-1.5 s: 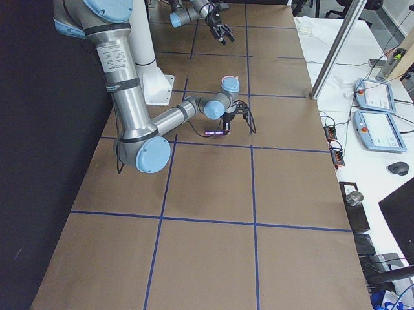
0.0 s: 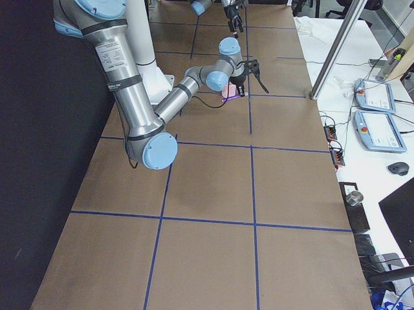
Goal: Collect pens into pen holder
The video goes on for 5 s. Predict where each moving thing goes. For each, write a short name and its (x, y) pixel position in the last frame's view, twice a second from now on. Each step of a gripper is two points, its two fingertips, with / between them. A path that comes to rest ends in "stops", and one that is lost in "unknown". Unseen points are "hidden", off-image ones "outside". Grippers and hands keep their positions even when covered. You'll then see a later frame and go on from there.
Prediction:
purple pen: (235, 97) (235, 88) (235, 78) (235, 69) (235, 71) (234, 74) (231, 81) (229, 87) stops
robot's left gripper: (242, 32)/(238, 37) (243, 29)/(239, 34) (244, 28)/(240, 34) (244, 28)/(240, 34) (244, 28)/(240, 34) (244, 29)/(241, 35) (244, 30)/(241, 36) (244, 28)/(241, 34) (246, 19)/(243, 24) (250, 3)/(249, 8) outside/(246, 3)
robot's right gripper: (242, 94)/(242, 96) (247, 70)/(247, 72) (243, 57)/(243, 59) (239, 62)/(240, 64) (239, 63)/(240, 65) (238, 68)/(239, 70) (234, 68)/(237, 72) (230, 56)/(237, 66) (232, 57)/(239, 67) (242, 91)/(246, 102) (253, 138)/(259, 153)

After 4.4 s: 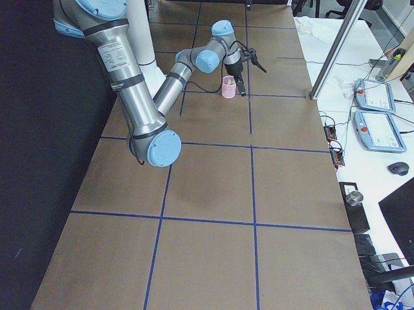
robot's left gripper: (250, 5)/(248, 10) outside/(247, 3) outside outside stops
robot's right gripper: (240, 83)/(244, 95) (252, 130)/(257, 145) (249, 171)/(255, 191) (238, 188)/(241, 209) (229, 199)/(228, 222) (221, 205)/(218, 229) (222, 207)/(219, 232) (220, 210)/(216, 234) (222, 211)/(217, 235) (224, 208)/(219, 233) (225, 207)/(220, 232)

